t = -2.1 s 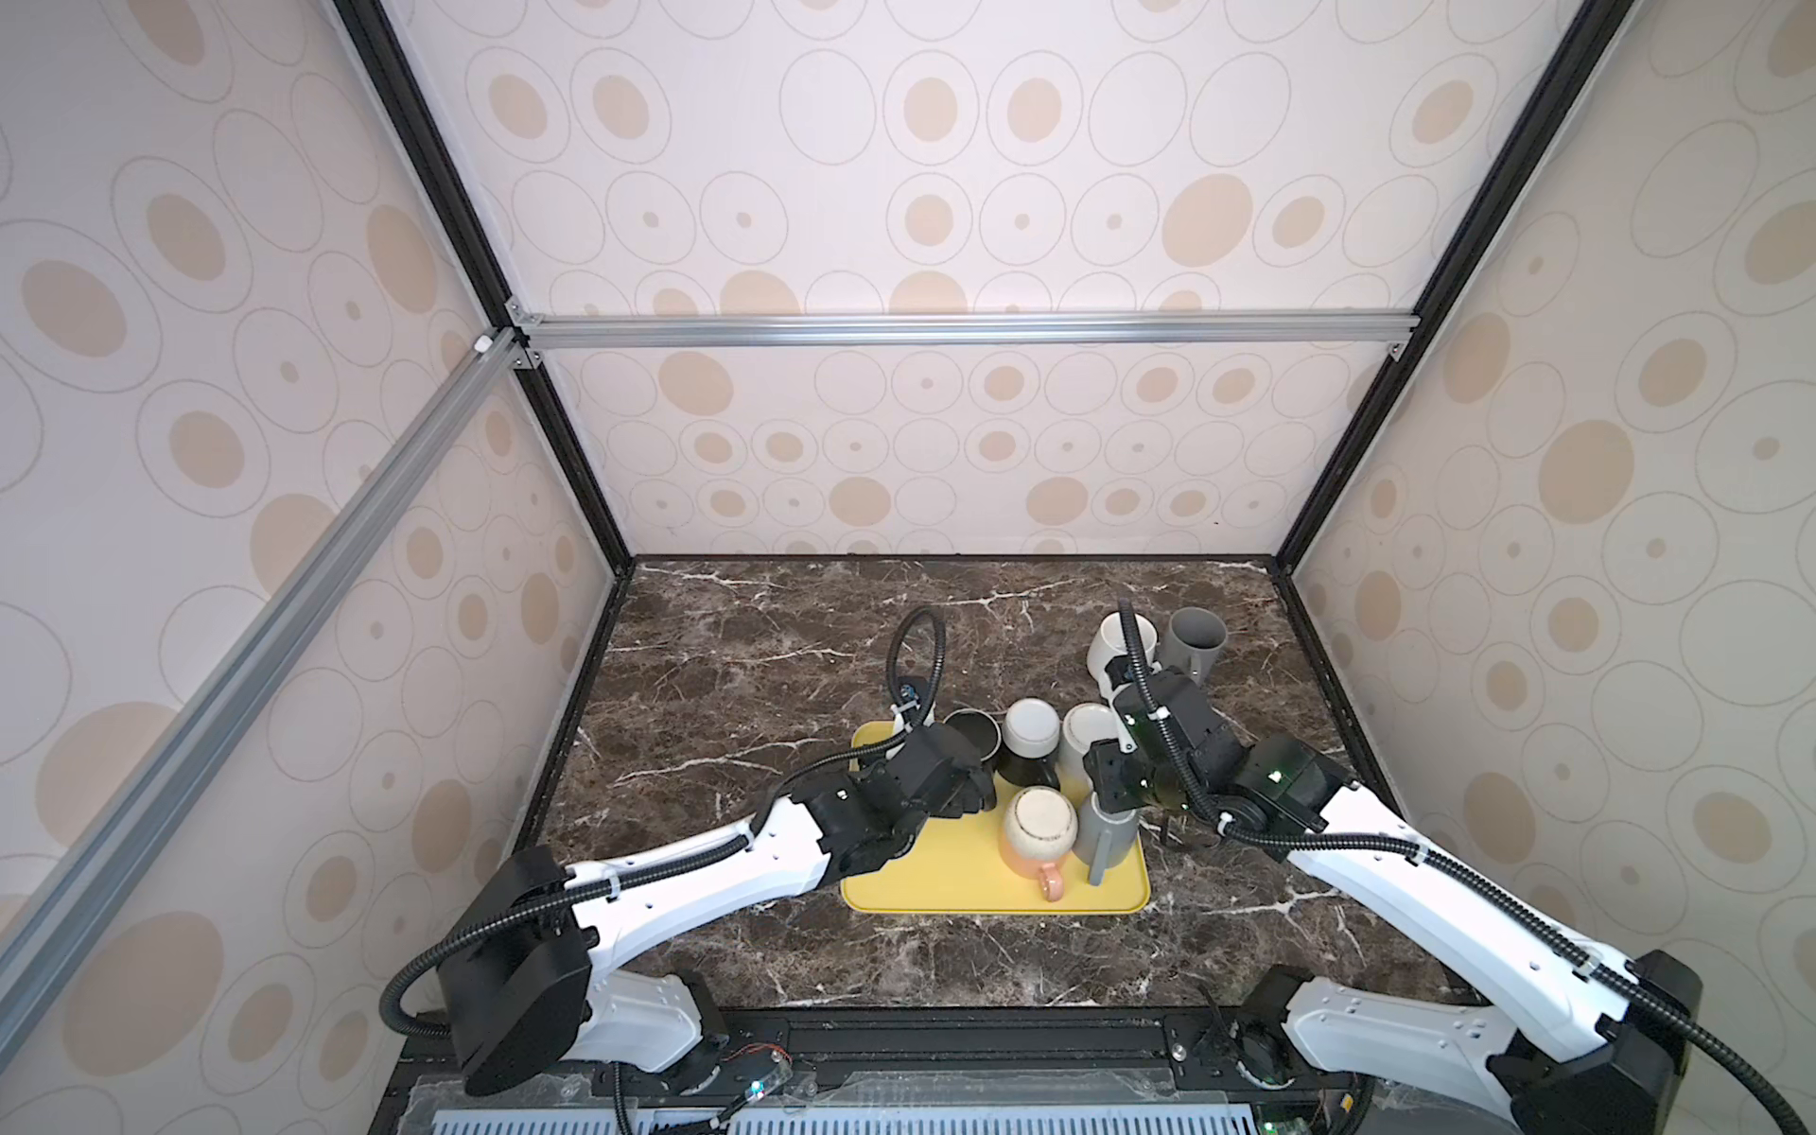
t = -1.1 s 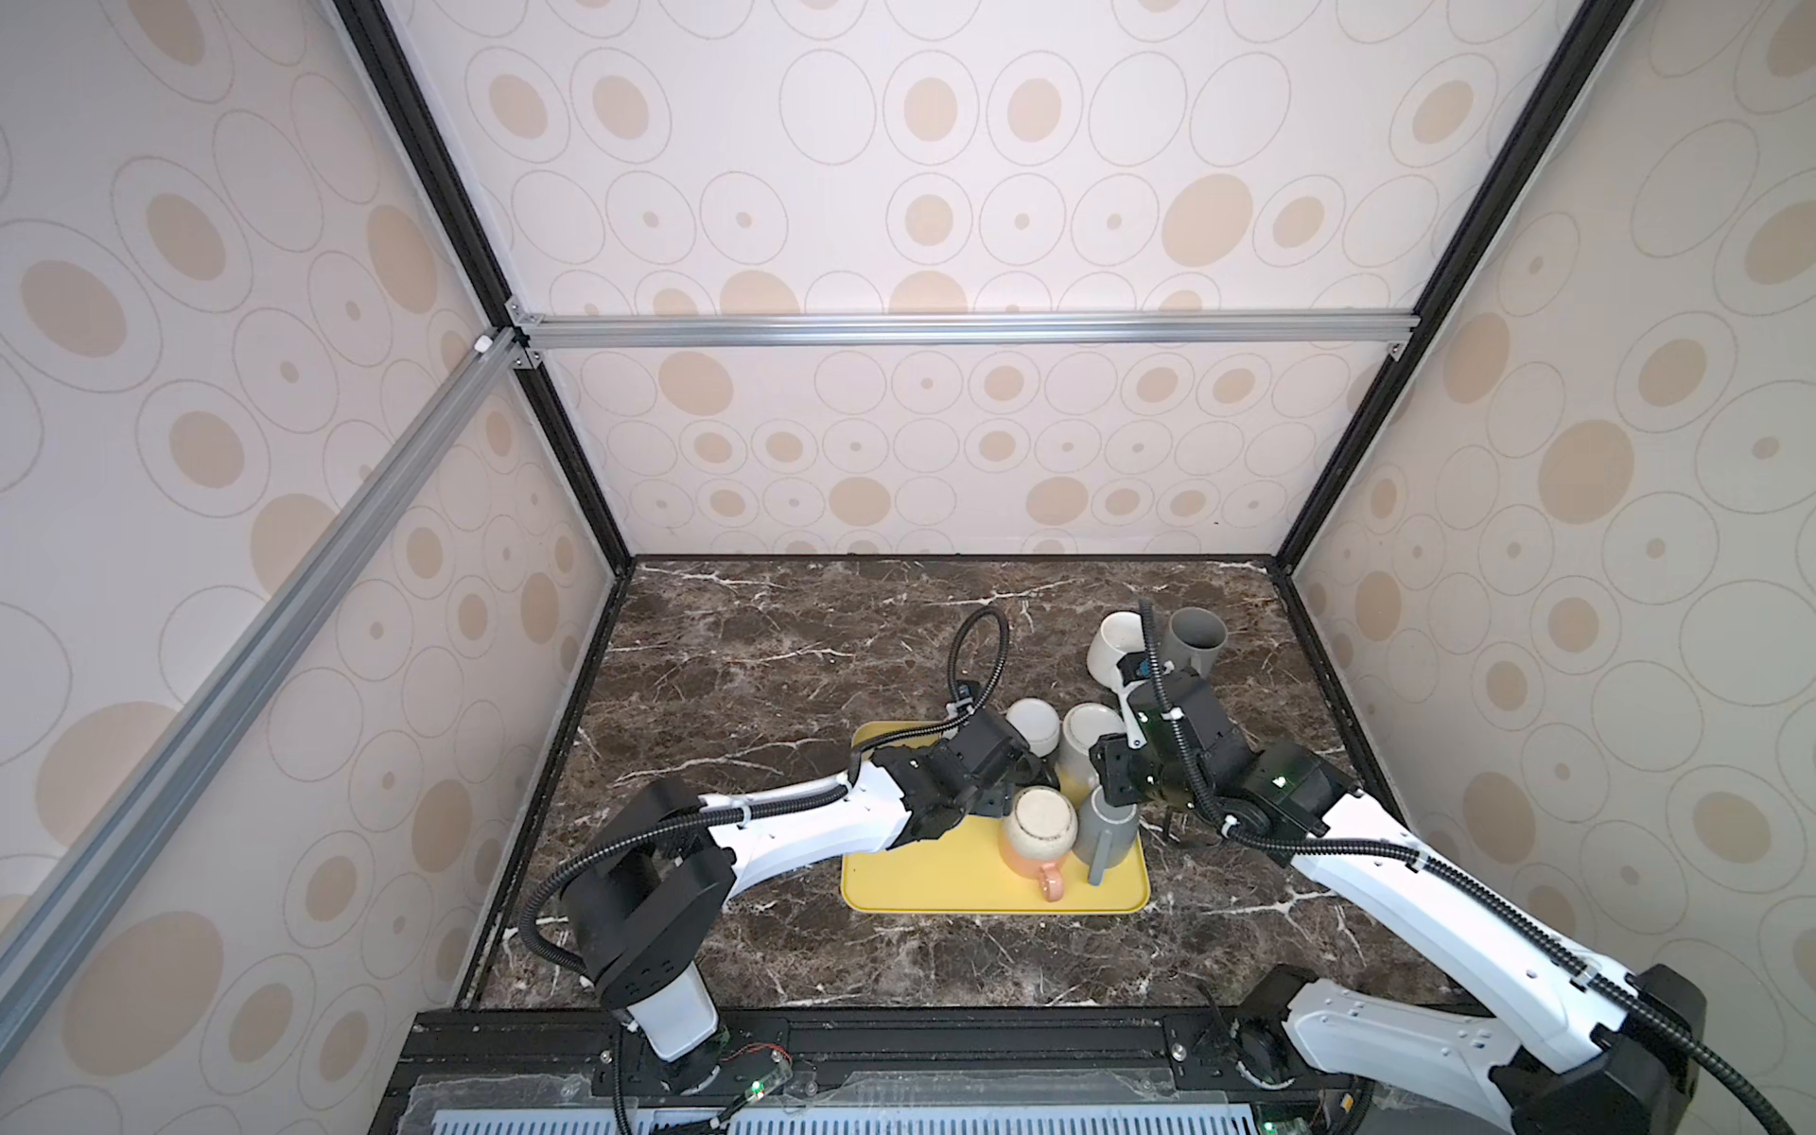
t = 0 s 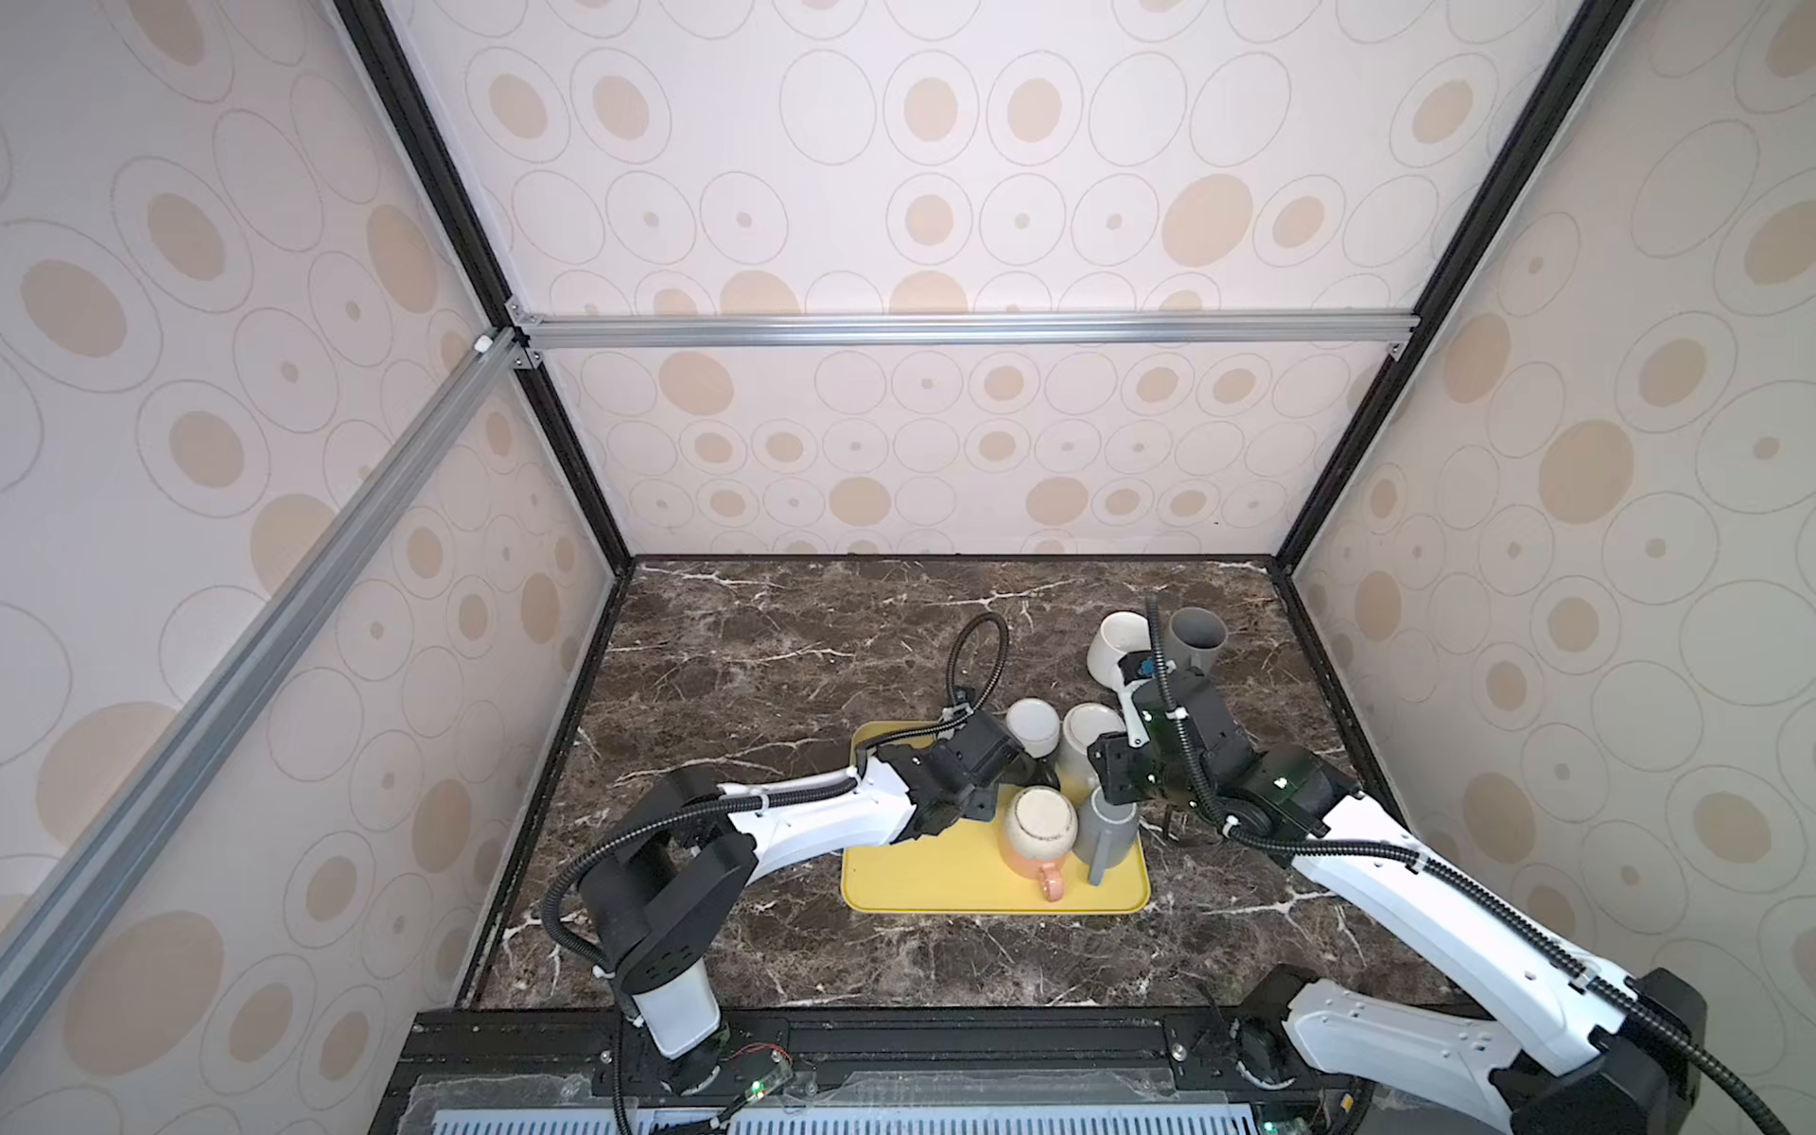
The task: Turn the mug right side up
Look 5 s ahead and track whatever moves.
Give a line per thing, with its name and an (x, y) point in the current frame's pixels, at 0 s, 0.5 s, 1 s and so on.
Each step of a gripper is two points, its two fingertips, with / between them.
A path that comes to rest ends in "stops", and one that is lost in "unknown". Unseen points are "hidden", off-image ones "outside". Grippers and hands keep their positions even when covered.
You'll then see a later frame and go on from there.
black mug: (968, 749) (968, 749) (968, 748) (960, 738) (930, 689) (915, 629) (938, 621) (947, 617) stops
left gripper: (985, 775)/(1016, 789) (995, 773)/(1014, 783) (997, 770)/(1011, 778) (986, 759)/(1001, 768) (947, 718)/(962, 727) (910, 670)/(925, 680) (928, 665)/(938, 676) (939, 662)/(948, 673) stops
right gripper: (1090, 752)/(1109, 786) (1090, 752)/(1109, 786) (1086, 752)/(1106, 786) (1073, 750)/(1093, 784) (1039, 737)/(1056, 770) (1000, 701)/(1016, 730) (992, 663)/(1012, 689) (986, 658)/(1006, 683) (975, 658)/(995, 681) (970, 660)/(986, 680) (969, 667)/(980, 678)

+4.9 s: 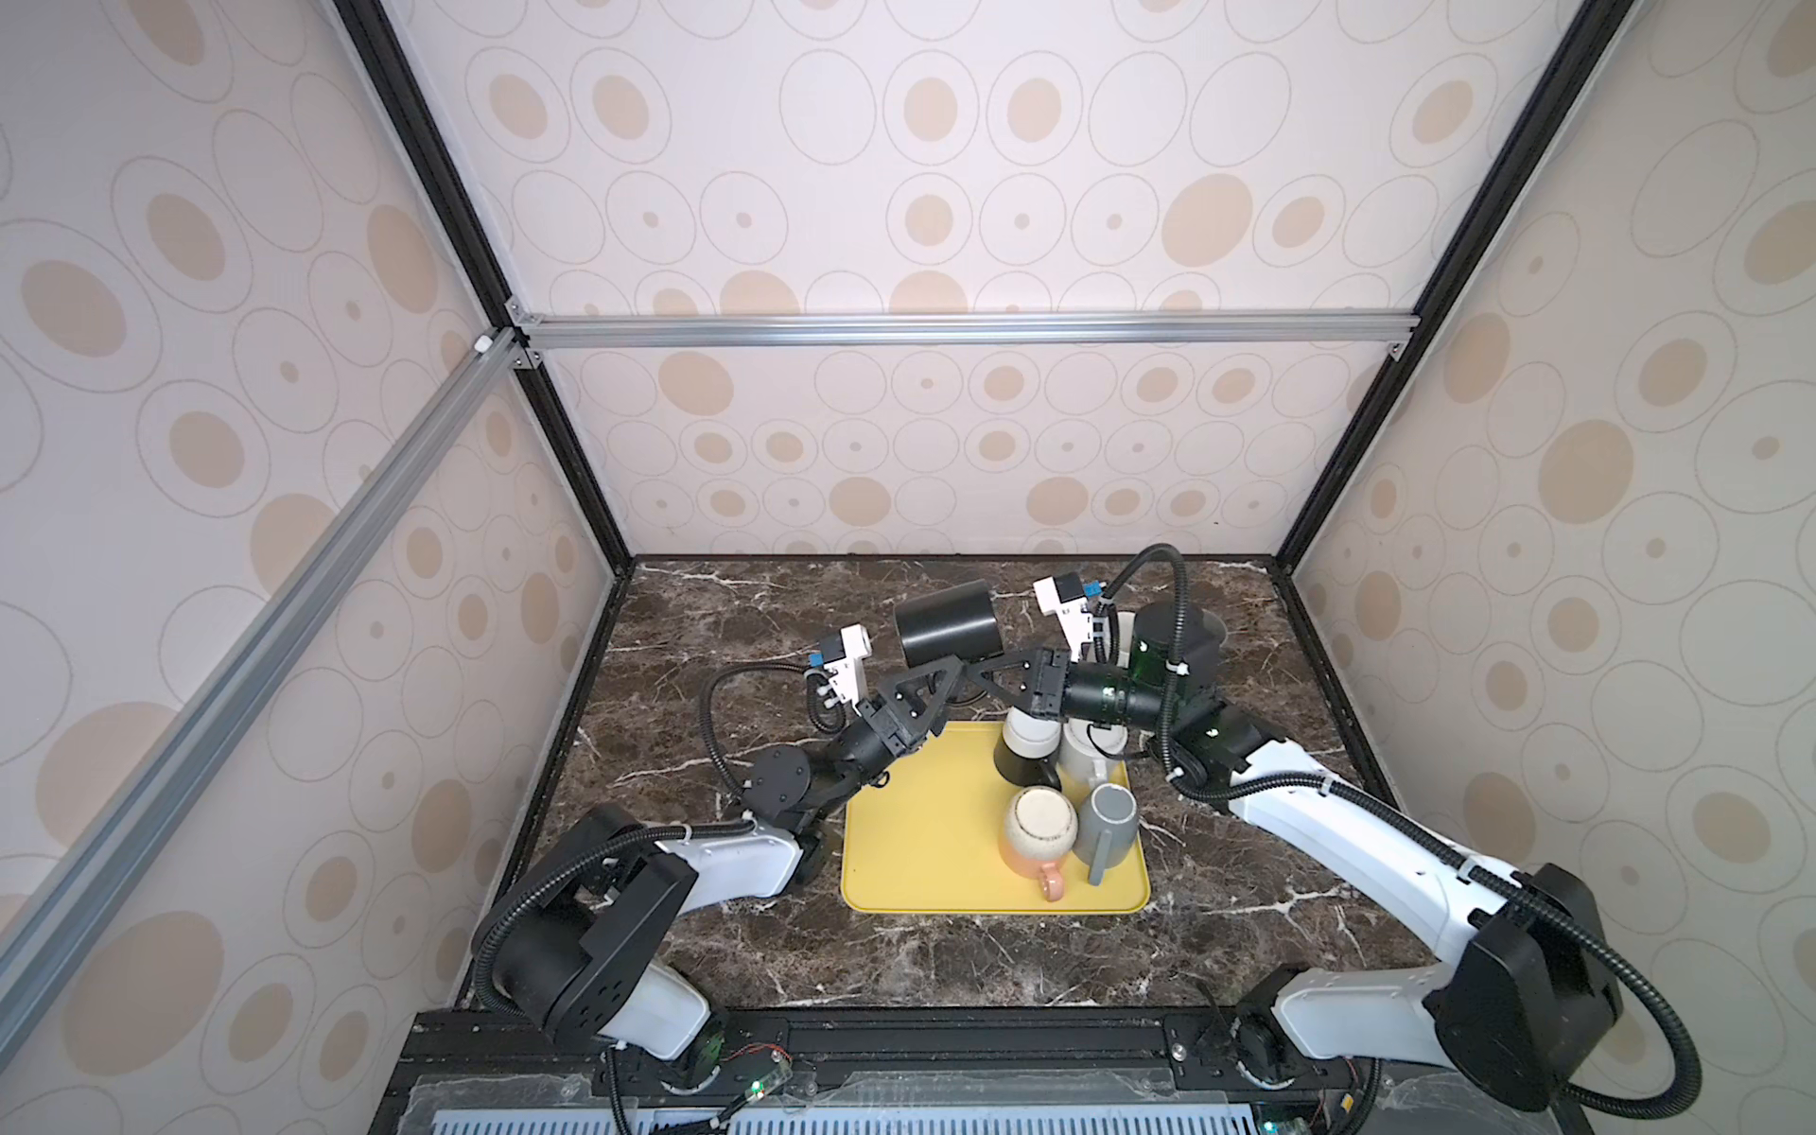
black mug: (950, 630) (959, 630) (995, 606) (1027, 587) (1041, 587) (1051, 610) (1057, 643) (1058, 657) stops
left gripper: (950, 661)/(962, 675) (911, 664)/(925, 675) (882, 678)/(915, 680) (882, 692)/(922, 691) (882, 702)/(920, 699) (882, 706)/(919, 703) (882, 707)/(919, 706) (882, 709)/(919, 709) (882, 710)/(919, 710) (880, 714)/(915, 714) (883, 734)/(917, 732)
right gripper: (968, 667)/(979, 678) (976, 667)/(985, 678) (1008, 640)/(1017, 651) (1034, 624)/(1046, 634) (1040, 622)/(1054, 628) (1048, 642)/(1062, 648) (1052, 672)/(1066, 678) (1053, 685)/(1069, 691) (1050, 686)/(1074, 692) (1052, 678)/(1081, 686) (1059, 677)/(1089, 692)

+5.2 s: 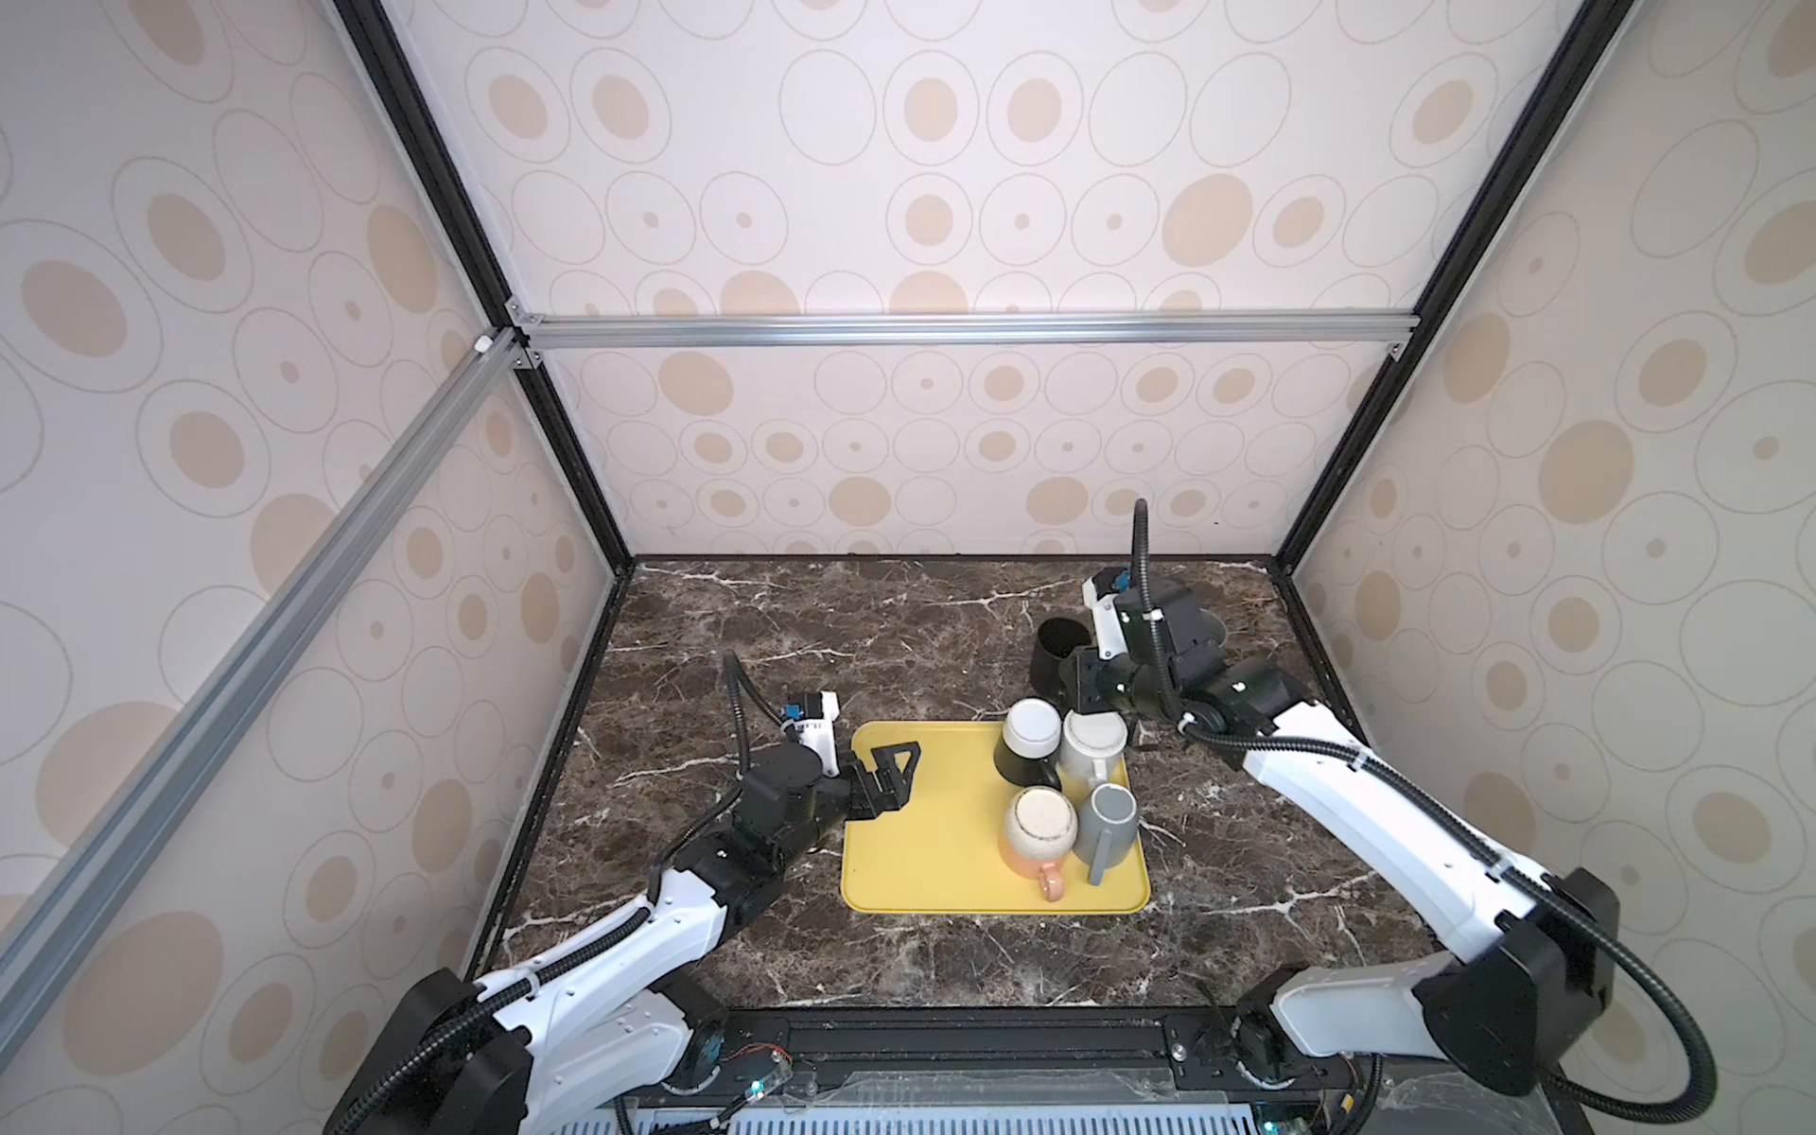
pink and cream mug: (1039, 837) (1039, 837) (1039, 837) (1039, 837) (1036, 836) (1029, 834) (1023, 833) (1021, 831) (1010, 825) (964, 764) (934, 678)
left gripper: (885, 746)/(919, 743) (945, 817)/(985, 817) (994, 842)/(1032, 847) (1027, 861)/(1066, 870) (1037, 875)/(1076, 889) (1037, 878)/(1069, 894) (1044, 877)/(1066, 889) (1053, 874)/(1069, 882) (1042, 867)/(1057, 876) (983, 807)/(998, 814) (937, 722)/(953, 730)
right gripper: (1064, 678)/(1093, 698) (1093, 718)/(1118, 746) (1091, 730)/(1115, 760) (1097, 735)/(1118, 768) (1101, 738)/(1121, 772) (1101, 738)/(1121, 772) (1101, 738)/(1121, 772) (1101, 738)/(1121, 772) (1098, 738)/(1117, 773) (1073, 735)/(1094, 771) (1026, 725)/(1046, 757)

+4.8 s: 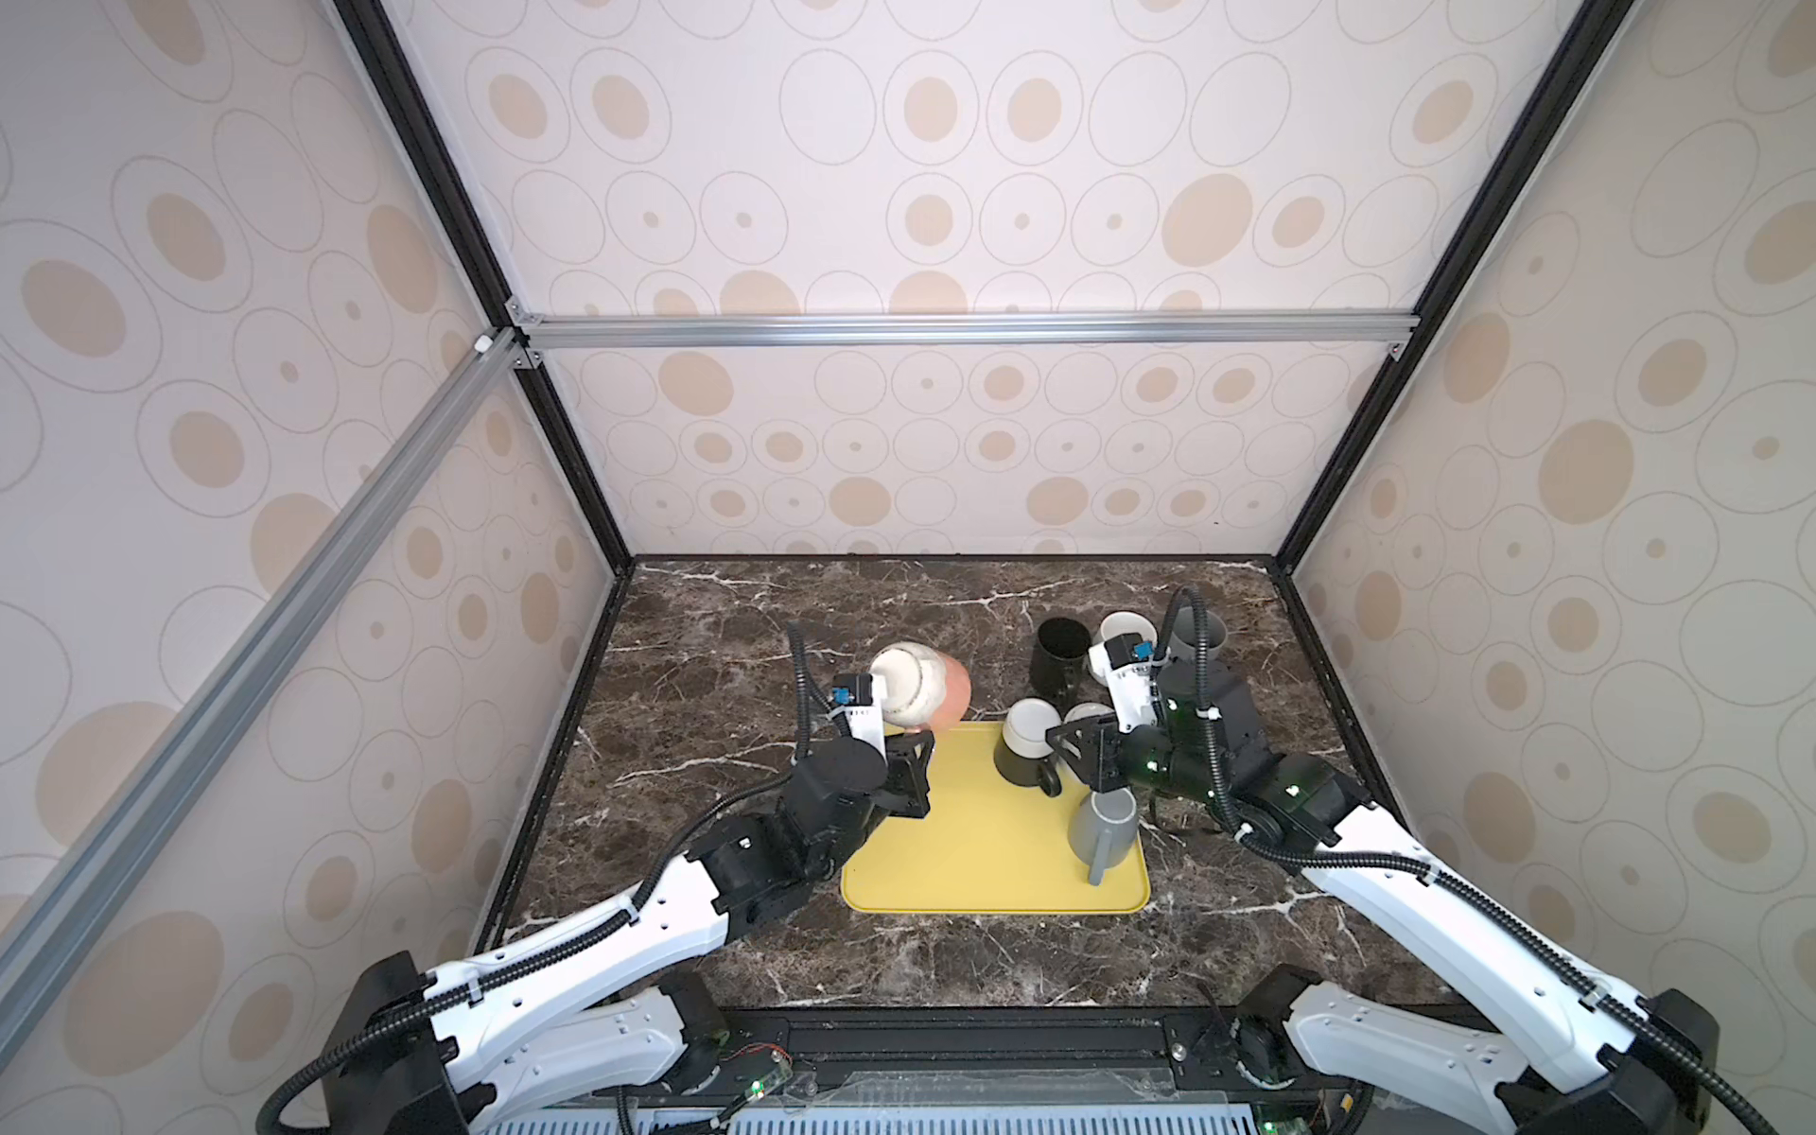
pink and cream mug: (919, 690) (956, 661) (956, 660) (956, 659) (954, 656) (952, 654) (948, 649) (946, 649) (936, 657) (922, 662) (908, 668)
left gripper: (917, 732)/(934, 738) (968, 707)/(982, 718) (969, 705)/(982, 717) (970, 704)/(982, 715) (970, 702)/(982, 713) (969, 699)/(980, 711) (965, 695)/(976, 706) (964, 693)/(975, 704) (957, 696)/(968, 707) (945, 700)/(957, 711) (934, 704)/(945, 715)
right gripper: (1044, 732)/(1067, 766) (999, 715)/(1016, 743) (997, 709)/(1013, 737) (996, 702)/(1011, 731) (994, 699)/(1006, 725) (988, 698)/(1001, 722) (981, 695)/(995, 717) (977, 693)/(991, 715) (965, 695)/(979, 715) (955, 696)/(968, 714) (945, 697)/(957, 713)

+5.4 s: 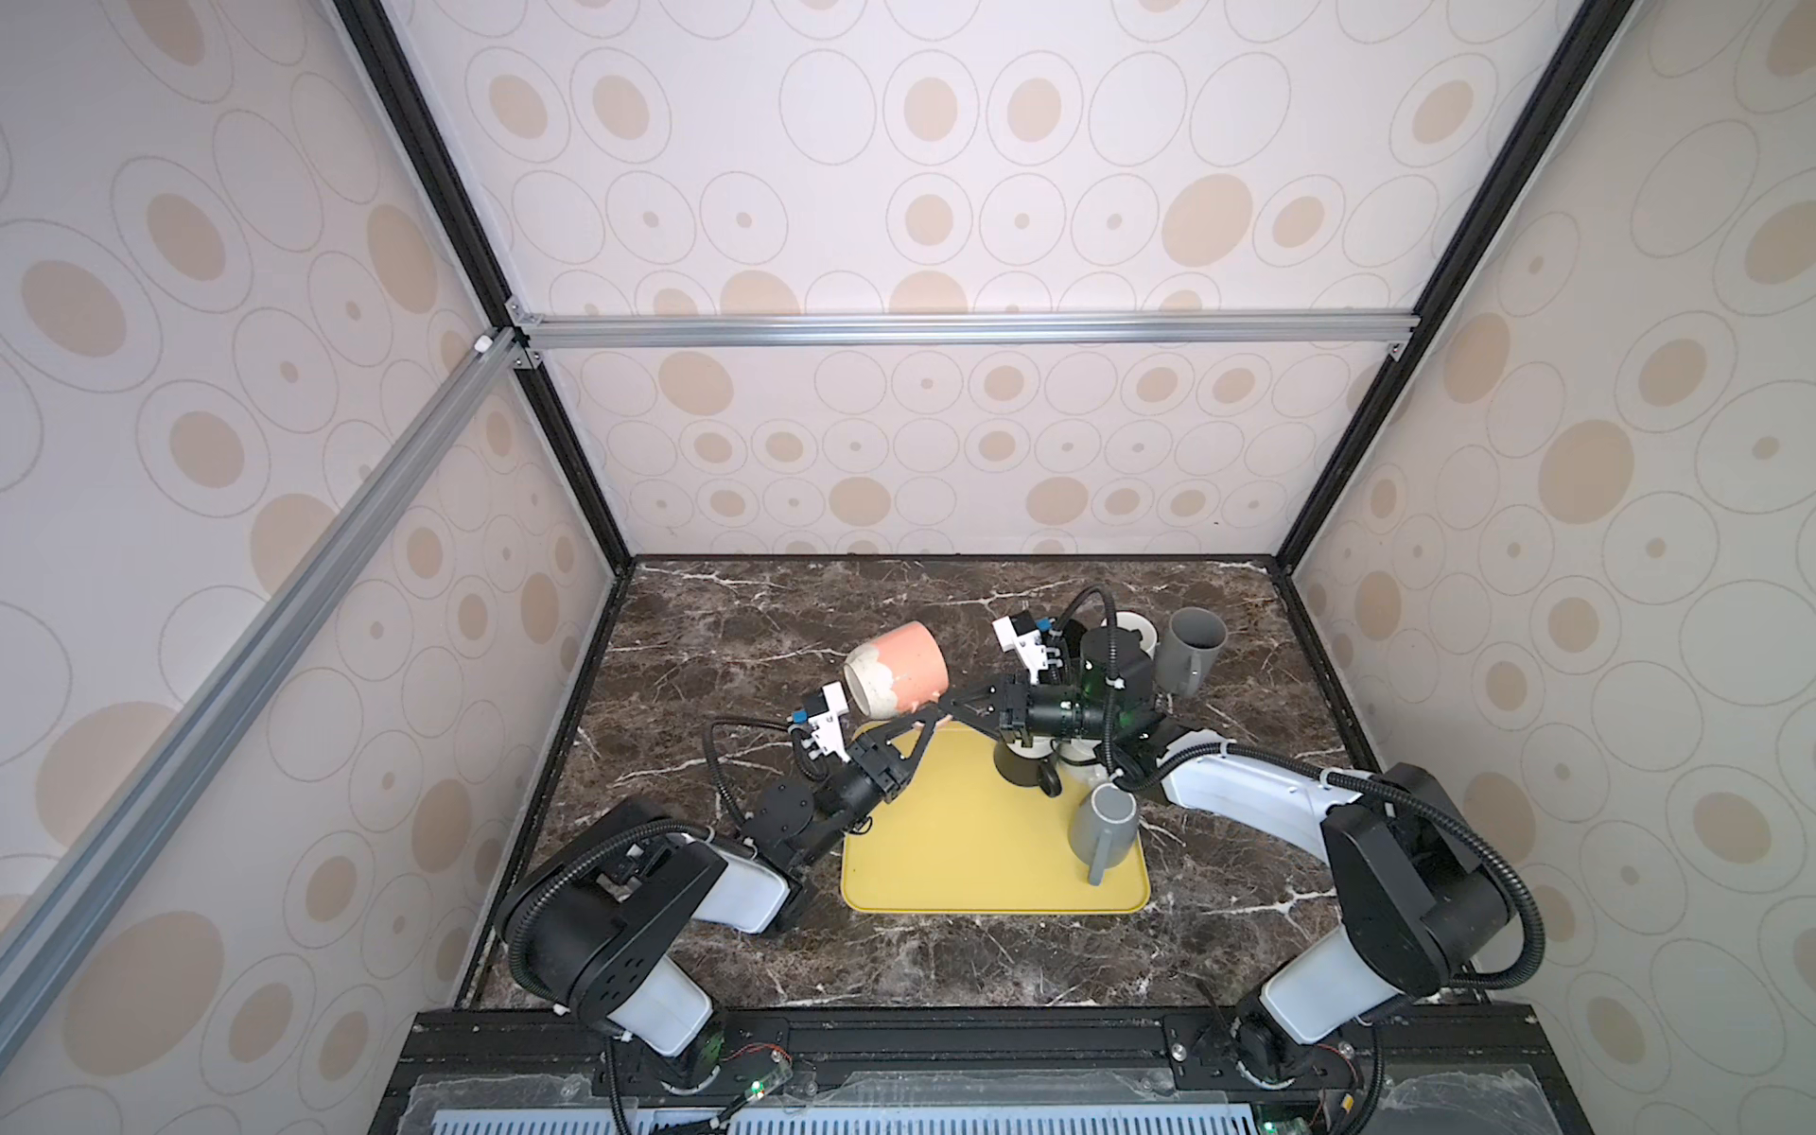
pink and cream mug: (897, 672) (897, 677) (897, 681) (905, 630) (968, 624) (983, 625) (991, 639) stops
left gripper: (925, 707)/(936, 718) (926, 711)/(939, 722) (928, 715)/(942, 726) (882, 718)/(902, 724) (831, 701)/(866, 698) (836, 711)/(871, 708) (834, 716)/(868, 713) (834, 719)/(868, 716) (835, 724)/(869, 721) (836, 729)/(871, 726) (862, 737)/(897, 738)
right gripper: (936, 698)/(948, 712) (936, 701)/(946, 714) (936, 704)/(945, 715) (934, 655)/(942, 667) (979, 650)/(990, 661) (978, 656)/(992, 664) (985, 670)/(999, 676) (987, 673)/(1003, 679) (986, 676)/(1007, 682) (985, 679)/(1011, 685) (1001, 684)/(1029, 692)

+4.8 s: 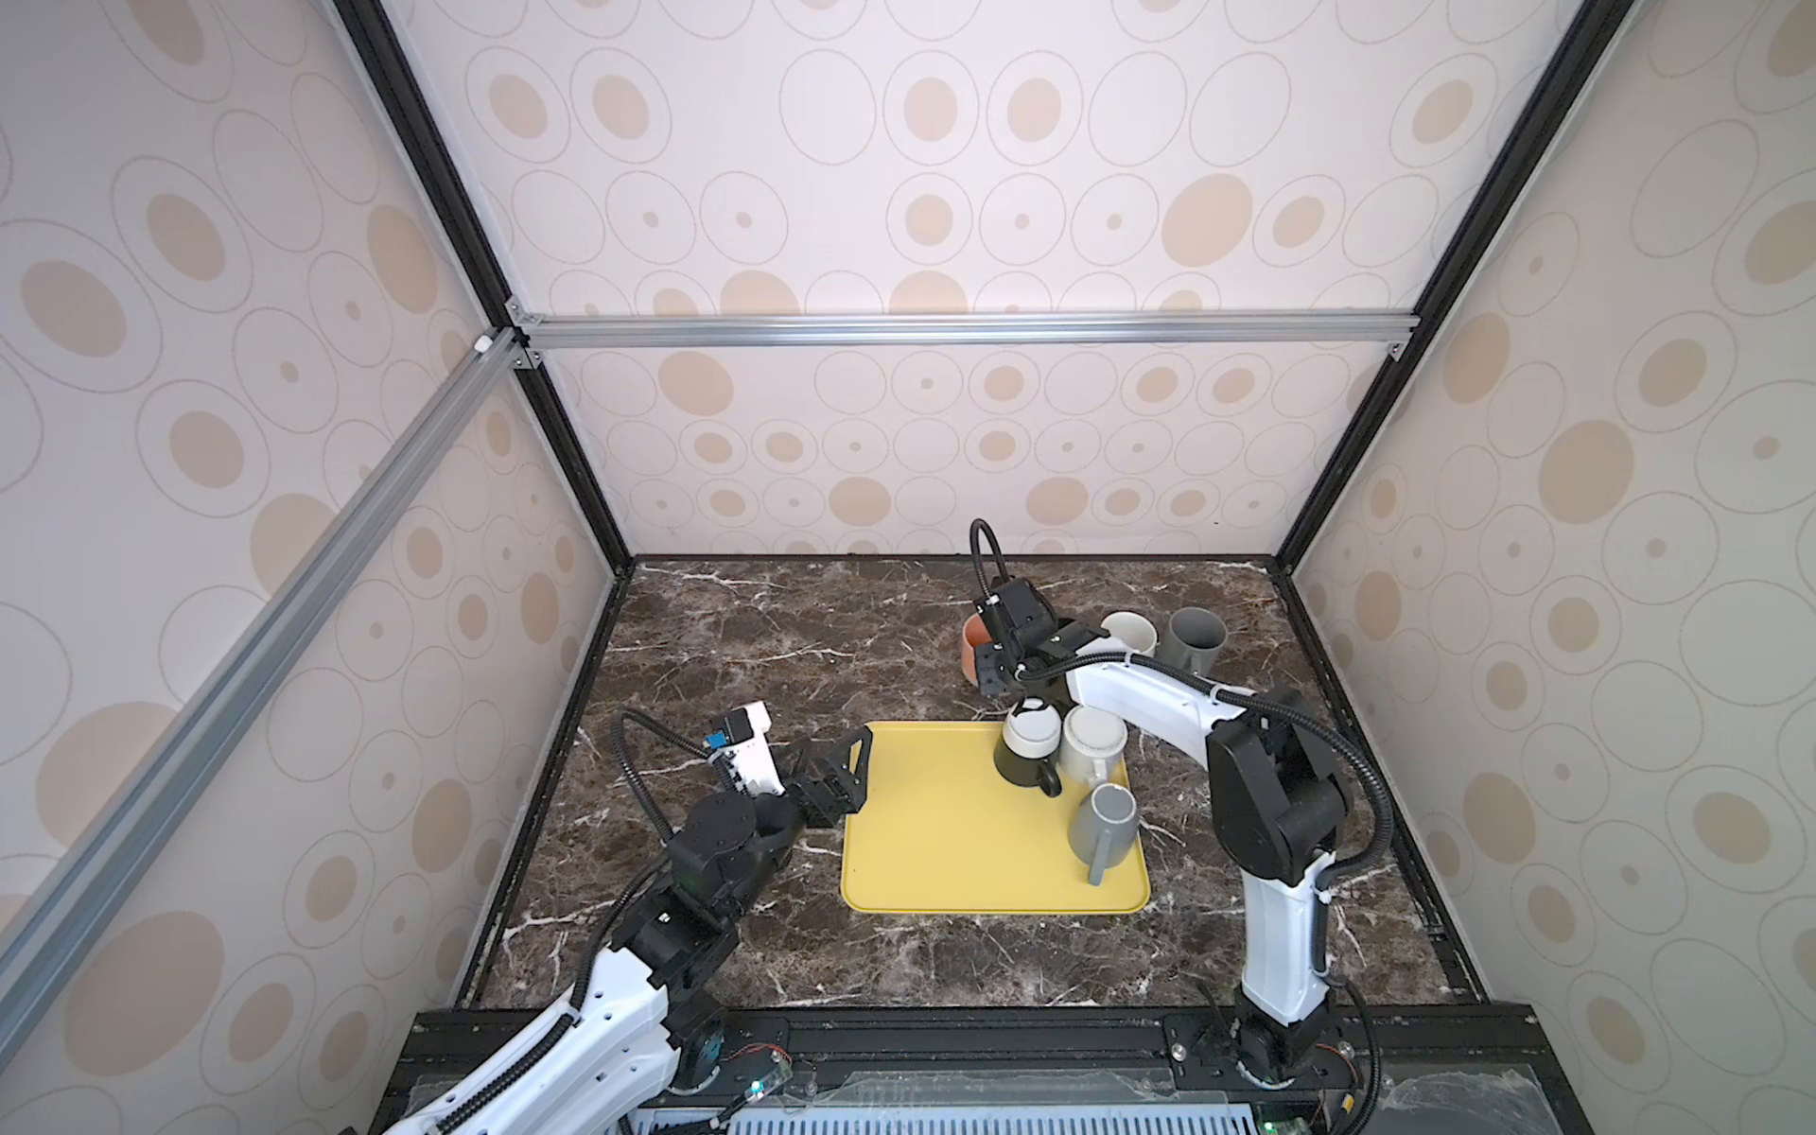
black and white mug: (1030, 743) (1030, 743) (1030, 743) (1030, 743) (1030, 743) (1025, 743) (1020, 743) (1020, 742) (1021, 740) (1016, 729) (993, 695)
left gripper: (837, 732)/(871, 729) (899, 745)/(935, 752) (962, 758)/(999, 775) (1020, 772)/(1055, 791) (1050, 781)/(1084, 800) (1039, 784)/(1069, 805) (1042, 771)/(1069, 791) (1058, 765)/(1078, 779) (1064, 766)/(1078, 777) (1055, 758)/(1070, 769) (1021, 735)/(1036, 746)
right gripper: (985, 681)/(1013, 687) (1026, 688)/(1054, 701) (1067, 695)/(1095, 715) (1121, 682)/(1141, 714) (1128, 683)/(1145, 718) (1125, 684)/(1142, 721) (1120, 684)/(1137, 721) (1118, 684)/(1135, 721) (1117, 684)/(1134, 721) (1104, 685)/(1121, 721) (1070, 690)/(1087, 724)

